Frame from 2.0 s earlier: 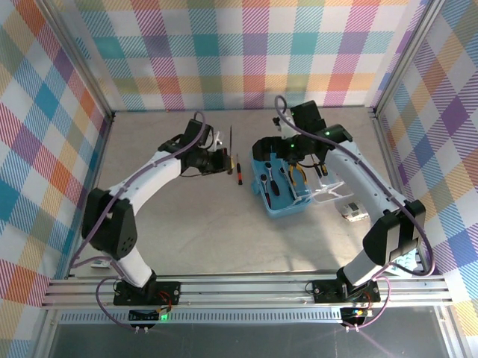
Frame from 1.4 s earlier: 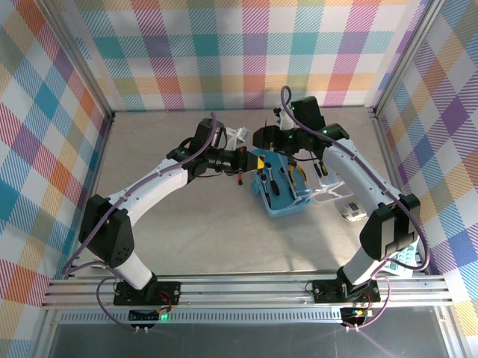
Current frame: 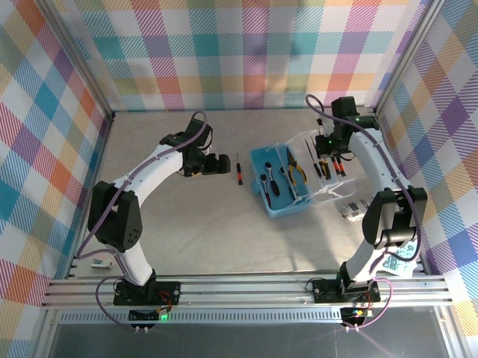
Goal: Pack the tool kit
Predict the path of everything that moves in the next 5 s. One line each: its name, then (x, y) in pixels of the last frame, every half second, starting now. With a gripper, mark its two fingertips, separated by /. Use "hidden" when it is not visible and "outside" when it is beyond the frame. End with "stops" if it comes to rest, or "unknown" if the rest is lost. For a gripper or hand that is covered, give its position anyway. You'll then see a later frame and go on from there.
orange and black screwdriver: (239, 172) (239, 172) (239, 172) (239, 172) (232, 171) (237, 162) (251, 149) (263, 145) (310, 140) (332, 143) (335, 152)
robot's left gripper: (200, 172)/(225, 170) (208, 174)/(232, 173) (221, 185)/(243, 186) (227, 178)/(245, 178) (227, 178)/(230, 178) (226, 182)/(226, 182) (255, 150)/(255, 150) (262, 155)/(262, 155) (241, 156)/(257, 152) (194, 169)/(219, 165) (193, 175)/(219, 171)
robot's right gripper: (322, 152)/(322, 152) (316, 153)/(319, 153) (309, 146)/(326, 143) (307, 144)/(325, 141) (305, 144)/(322, 142) (296, 145)/(320, 142) (277, 138)/(296, 142) (257, 135)/(270, 139) (297, 129)/(298, 129) (335, 143)/(336, 143) (335, 147)/(336, 147)

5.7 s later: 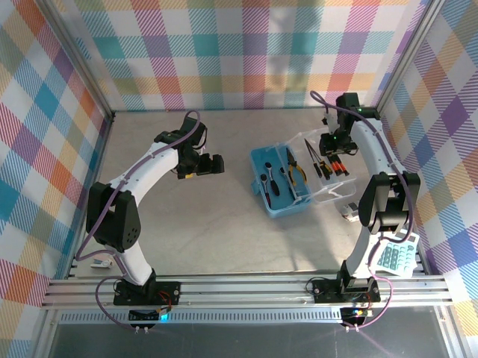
yellow and black screwdriver: (322, 160) (322, 160) (322, 160) (312, 163) (306, 165) (304, 166) (304, 166) (304, 166) (303, 165) (291, 161) hidden
orange and black screwdriver: (341, 164) (341, 164) (341, 165) (330, 168) (322, 170) (320, 171) (320, 171) (320, 171) (318, 170) (307, 166) hidden
blue toolbox with clear lid: (299, 176) (299, 176) (299, 176) (290, 175) (285, 175) (283, 175) (283, 175) (283, 175) (282, 175) (278, 173) (272, 173)
robot's left gripper: (193, 175)/(218, 171) (193, 177)/(218, 174) (192, 182)/(217, 178) (193, 180)/(218, 177) (193, 179)/(218, 176) (195, 180)/(220, 177) (199, 183)/(223, 179) (201, 181)/(224, 178) (207, 189)/(230, 186) (210, 187)/(233, 184) (211, 187)/(234, 183)
robot's right gripper: (325, 153)/(334, 152) (330, 143)/(356, 146) (320, 155)/(342, 164) (298, 160)/(320, 168) (295, 158)/(318, 166) (330, 200)/(342, 210) (327, 207)/(335, 215) (329, 203)/(333, 207) (329, 202)/(329, 202) (330, 189)/(330, 189) (303, 179)/(303, 179)

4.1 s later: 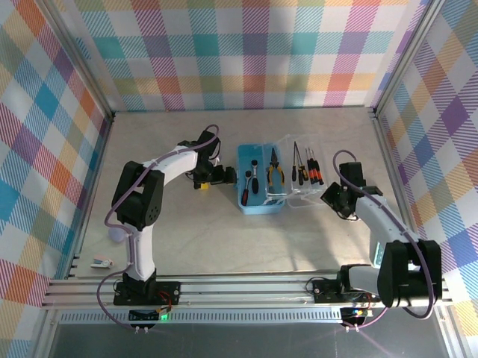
yellow and black screwdriver: (302, 165) (288, 160) hidden hidden hidden hidden hidden hidden hidden hidden hidden
orange and black screwdriver: (317, 170) (305, 165) hidden hidden (276, 174) (276, 174) (273, 175) stops
blue toolbox with clear lid: (282, 175) (277, 172) (270, 173) (264, 175) (264, 175) (264, 176) (262, 178) stops
robot's left gripper: (210, 187)/(232, 184) (210, 187)/(233, 183) (211, 187)/(234, 183) (208, 185)/(230, 179) (203, 188)/(222, 180) (214, 181)/(234, 188) (213, 187)/(234, 199) (214, 188)/(235, 200) (211, 188)/(233, 198) (209, 189)/(232, 197) (197, 185)/(222, 189)
robot's right gripper: (329, 200)/(329, 201) (328, 186)/(328, 186) (294, 180)/(294, 180) (260, 198)/(282, 196) (268, 171)/(295, 171) (259, 161)/(282, 161) (260, 166)/(281, 162) (254, 171)/(275, 165) stops

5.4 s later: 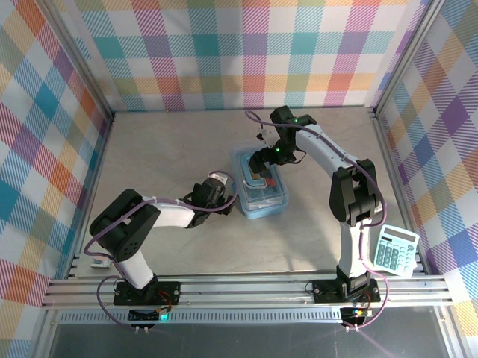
robot's left gripper: (206, 189)/(229, 198) (213, 187)/(235, 197) (210, 186)/(233, 195) (207, 187)/(231, 195) (200, 187)/(224, 194) (200, 186)/(224, 193) (205, 179)/(230, 186) (203, 178)/(228, 184) (204, 177)/(229, 184) (207, 173)/(232, 180) (210, 173)/(234, 179)

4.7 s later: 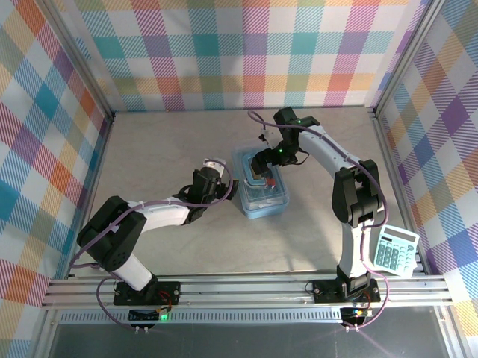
robot's left gripper: (207, 173)/(232, 180) (211, 174)/(235, 179) (208, 181)/(232, 185) (209, 186)/(232, 190) (210, 184)/(232, 189) (210, 183)/(233, 189) (210, 183)/(233, 189) (205, 187)/(228, 191) (201, 186)/(225, 189) (203, 180)/(226, 182) (197, 175)/(221, 172)

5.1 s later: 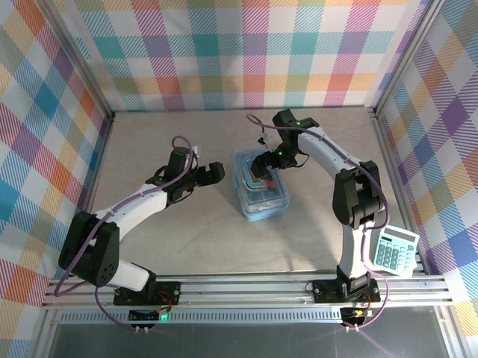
robot's left gripper: (199, 175)/(221, 171) (222, 189)/(235, 184) (228, 189)/(239, 184) (232, 185)/(237, 183) (231, 185)/(236, 183) (230, 185)/(235, 183) (228, 186)/(234, 184) (220, 189)/(226, 186) (221, 186)/(227, 184) (224, 190)/(229, 187) (224, 190)/(228, 189)

